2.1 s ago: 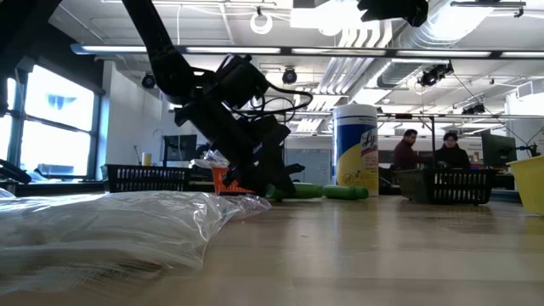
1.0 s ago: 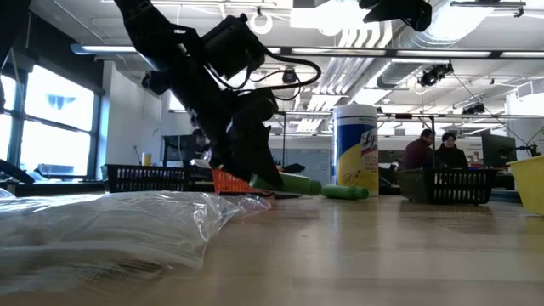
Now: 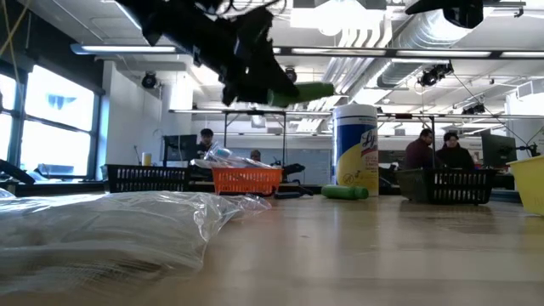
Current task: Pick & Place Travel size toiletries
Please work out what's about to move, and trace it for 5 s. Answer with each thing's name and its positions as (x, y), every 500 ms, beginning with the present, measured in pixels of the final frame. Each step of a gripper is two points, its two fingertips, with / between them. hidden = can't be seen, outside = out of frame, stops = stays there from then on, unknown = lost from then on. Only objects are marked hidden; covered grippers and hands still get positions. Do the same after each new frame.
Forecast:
green bottle: (301, 94) (292, 56) (293, 51) (294, 48) (294, 48) (294, 48) (294, 48) (300, 44) (347, 27) (442, 31) (475, 35)
robot's left gripper: (286, 104)/(294, 94) (279, 63)/(286, 54) (280, 61)/(287, 52) (281, 58)/(288, 48) (280, 60)/(287, 50) (280, 60)/(287, 51) (280, 60)/(287, 51) (277, 61)/(288, 44) (264, 45)/(271, 28) stops
robot's right gripper: outside/(406, 12) outside/(370, 9) (324, 12)/(343, 52) (291, 27)/(303, 60) (289, 32)/(296, 56) (290, 36)/(295, 52) (291, 37)/(296, 52) (294, 37)/(298, 51) (341, 22)/(345, 35) (437, 22)/(443, 35) (477, 27)/(485, 38)

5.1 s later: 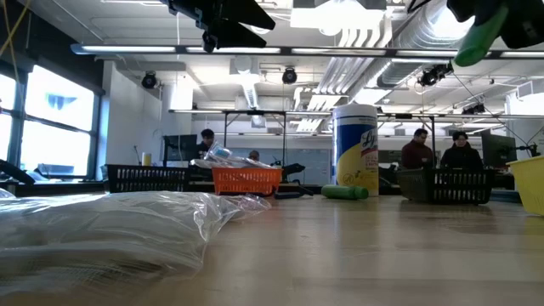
green bottle: (481, 36) (507, 41) (533, 47) (542, 58) (542, 71) hidden (541, 115) (538, 146) hidden hidden hidden
robot's right gripper: (481, 26)/(489, 38) (512, 25)/(520, 37) outside outside outside outside outside outside outside (421, 35)/(422, 42) (351, 46)/(352, 50)

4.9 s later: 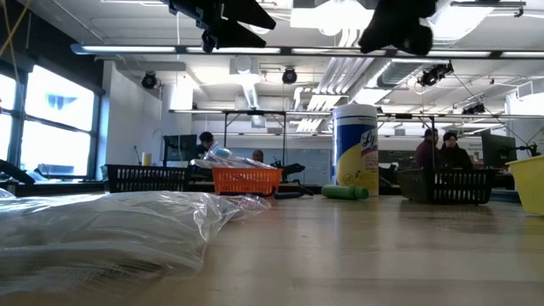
robot's left gripper: (264, 43)/(273, 25) (264, 44)/(274, 23) (242, 43)/(245, 37) (223, 38)/(223, 38) (221, 29)/(221, 29) (220, 18)/(220, 18) (212, 27)/(212, 27) (211, 29)/(211, 29) (211, 30)/(211, 30) (211, 34)/(211, 34) (211, 35)/(211, 35)
robot's right gripper: (363, 45)/(365, 50) (315, 60)/(317, 63) (308, 76)/(310, 78) (304, 72)/(306, 74) (306, 76)/(308, 78) (314, 88)/(316, 90) (314, 93)/(314, 93) (316, 126)/(316, 126) (321, 135)/(324, 136) (324, 161)/(341, 159) (330, 165)/(350, 163)

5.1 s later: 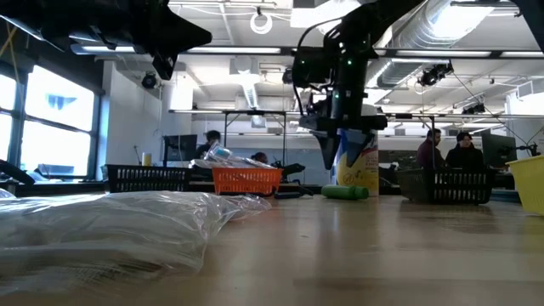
green bottle: (344, 192) (344, 192) (343, 193) (341, 193) (340, 193) (340, 193) (339, 193) (335, 193) (335, 192) (338, 176) (341, 150)
robot's left gripper: (211, 36)/(211, 36) (211, 37)/(211, 37) (212, 42)/(212, 42) (211, 46)/(211, 46) (210, 51)/(210, 51) (210, 53)/(210, 53) (210, 54)/(210, 54) (209, 54)/(209, 54) (209, 56)/(209, 56) stops
robot's right gripper: (331, 165)/(350, 163) (336, 172)/(355, 169) (334, 188)/(353, 185) (326, 186)/(344, 185) (326, 187)/(343, 187) (331, 188)/(347, 188) (332, 188)/(346, 187) (332, 190)/(344, 189) (331, 194)/(343, 192) (332, 194)/(342, 193) (335, 155)/(344, 156)

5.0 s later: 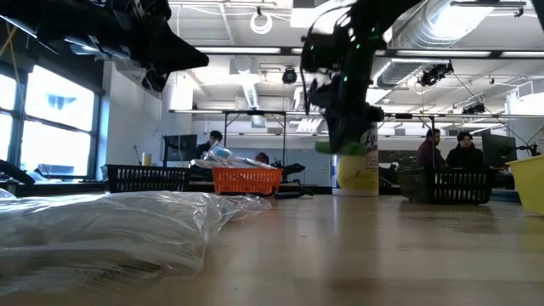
green bottle: (341, 148) (367, 75) (439, 34) (501, 26) (534, 46) hidden hidden hidden hidden hidden hidden
robot's right gripper: (336, 151)/(345, 152) (357, 77)/(367, 85) (425, 40)/(439, 49) (484, 37)/(506, 44) outside outside outside (504, 58)/(530, 70) (425, 36)/(434, 45) (396, 51)/(399, 55) (355, 33)/(355, 36)

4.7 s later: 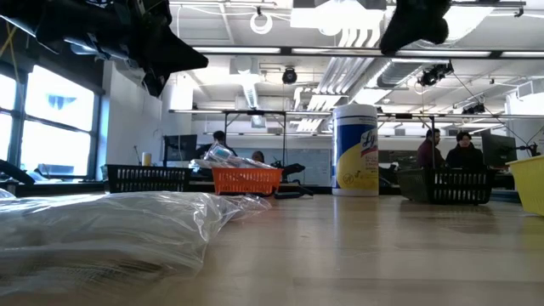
robot's left gripper: (207, 61)/(207, 61) (207, 61)/(207, 61) (207, 61)/(207, 61) (190, 61)/(190, 61) (179, 58)/(179, 58) (155, 78)/(155, 78) (143, 81)/(142, 75) (124, 104)/(114, 72) (101, 186)/(82, 161) (87, 229)/(75, 221) (78, 233)/(71, 230)
robot's right gripper: (383, 50)/(385, 54) (346, 28)/(346, 31) (331, 19)/(331, 22) (331, 21)/(332, 25) (332, 21)/(332, 24) (332, 21)/(332, 24) (332, 21)/(332, 25) (336, 27)/(336, 30) (338, 29)/(338, 32) stops

